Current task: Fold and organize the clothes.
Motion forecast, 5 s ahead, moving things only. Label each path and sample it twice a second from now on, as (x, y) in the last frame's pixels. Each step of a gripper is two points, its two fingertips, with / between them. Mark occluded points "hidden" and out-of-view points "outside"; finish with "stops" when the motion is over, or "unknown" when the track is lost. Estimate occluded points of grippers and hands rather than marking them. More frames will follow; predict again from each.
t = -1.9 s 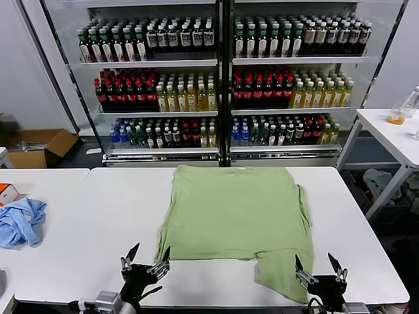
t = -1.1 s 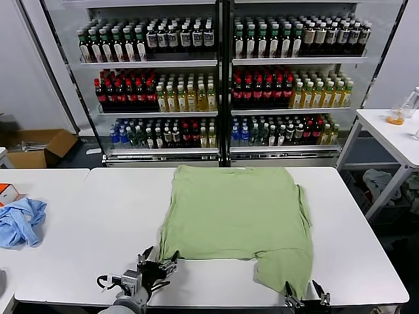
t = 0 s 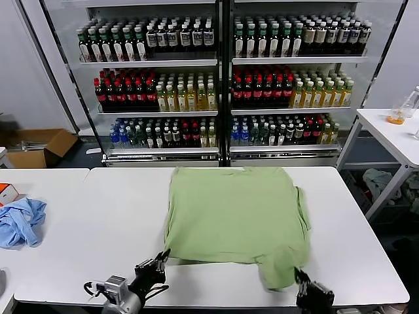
green polo shirt: (239, 220) (237, 215) (236, 209) (234, 204) (234, 203) (234, 202) (234, 202) (234, 202) (234, 202) (234, 205) (235, 218)
robot's left gripper: (168, 246)/(170, 247) (166, 235)/(168, 236) (170, 226)/(172, 226) (175, 213)/(177, 213) (177, 205)/(179, 205) (173, 205)/(176, 206) (168, 205)/(182, 208) (162, 213)/(184, 216) (169, 219)/(179, 221) (173, 223)/(174, 224) (169, 241)/(171, 241)
robot's right gripper: (302, 258)/(300, 258) (308, 228)/(306, 228) (307, 205)/(305, 206) (302, 203)/(301, 203) (299, 202)/(297, 202) (293, 199)/(291, 200) (300, 203)/(287, 206) (315, 220)/(290, 223) (304, 231)/(292, 232) (299, 235)/(298, 235) (307, 253)/(305, 253)

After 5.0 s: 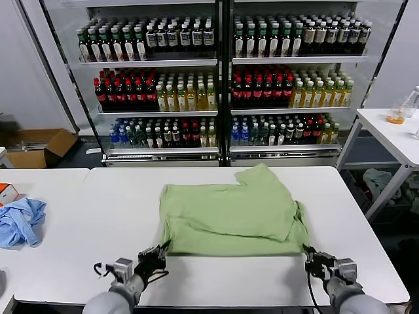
green polo shirt: (235, 218) (234, 239) (234, 243) (234, 243) (234, 243) (234, 243) (233, 242) (233, 241) (234, 241) (235, 243) (236, 247)
robot's left gripper: (169, 241)/(171, 241) (161, 266)/(163, 267) (140, 244)/(158, 248) (137, 218)/(162, 222) (149, 202)/(171, 205) (151, 202)/(172, 205) (158, 204)/(170, 206) (166, 205)/(167, 206) (165, 202)/(167, 202) (164, 206)/(165, 207) (164, 222)/(166, 222)
robot's right gripper: (307, 253)/(305, 253) (315, 274)/(310, 275) (324, 237)/(301, 242) (305, 199)/(280, 203) (285, 183)/(263, 187) (275, 182)/(254, 185) (271, 190)/(254, 191) (262, 192)/(257, 192) (265, 186)/(264, 186) (282, 184)/(280, 184) (299, 201)/(297, 201)

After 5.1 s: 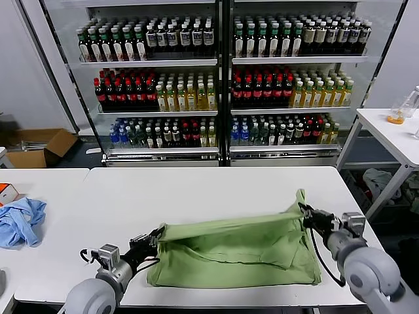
green polo shirt: (236, 249) (236, 256) (235, 256) (236, 257) (238, 258) (223, 257) (175, 249) (170, 246) (188, 246) (195, 248) (196, 249)
robot's left gripper: (164, 226)/(165, 226) (161, 234)/(163, 234) (156, 236)/(170, 238) (157, 245)/(178, 246) (169, 249)/(175, 249) (154, 244)/(156, 244) (102, 223)/(103, 223) (119, 213)/(121, 213) (173, 214)/(174, 214) (211, 221)/(213, 220) (219, 224)/(230, 221)
robot's right gripper: (301, 209)/(299, 209) (304, 227)/(301, 227) (311, 233)/(293, 234) (317, 233)/(290, 235) (320, 230)/(292, 232) (323, 227)/(295, 229) (323, 223)/(295, 225) (319, 220)/(291, 223) (320, 219)/(292, 222) (319, 217)/(292, 220) (317, 217)/(290, 219)

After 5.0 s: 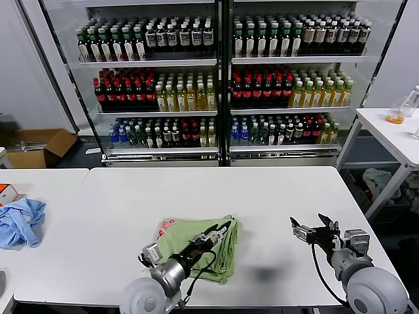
green polo shirt: (196, 249) (196, 249) (196, 249) (196, 249) (196, 249) (145, 238) (94, 220) (114, 227) (153, 230) (164, 230) (168, 231)
robot's left gripper: (220, 224)/(231, 222) (168, 226)/(188, 221) (156, 236)/(177, 232) (164, 238)/(175, 235) (171, 232)/(172, 232) (138, 223)/(139, 222) (77, 189)/(79, 188) (141, 221)/(143, 221) (186, 225)/(188, 225) (205, 220)/(220, 223) (154, 216)/(179, 216)
robot's right gripper: (318, 216)/(290, 219) (316, 217)/(289, 220) (317, 217)/(289, 220) (318, 216)/(290, 220) (320, 216)/(292, 219) (320, 212)/(291, 216) (317, 210)/(289, 214) (318, 210)/(290, 214) (317, 208)/(289, 213) (308, 208)/(281, 212) (261, 210)/(236, 214)

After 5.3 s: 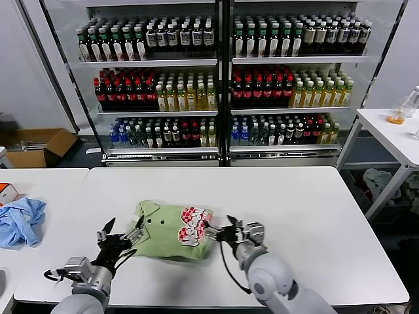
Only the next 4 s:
green polo shirt: (171, 231) (171, 231) (172, 230) (195, 224) (226, 216) (238, 213) stops
robot's left gripper: (121, 216)/(148, 214) (103, 218)/(131, 215) (100, 220)/(128, 216) (104, 218)/(131, 215) (110, 216)/(137, 214) (116, 214)/(142, 213) (121, 215)/(148, 214) stops
robot's right gripper: (230, 217)/(206, 221) (209, 226)/(191, 229) (202, 226)/(198, 227) (219, 215)/(217, 216) (263, 205)/(261, 205) (286, 195)/(273, 197) (316, 200)/(288, 205) (331, 206)/(302, 209) (335, 205)/(305, 208)

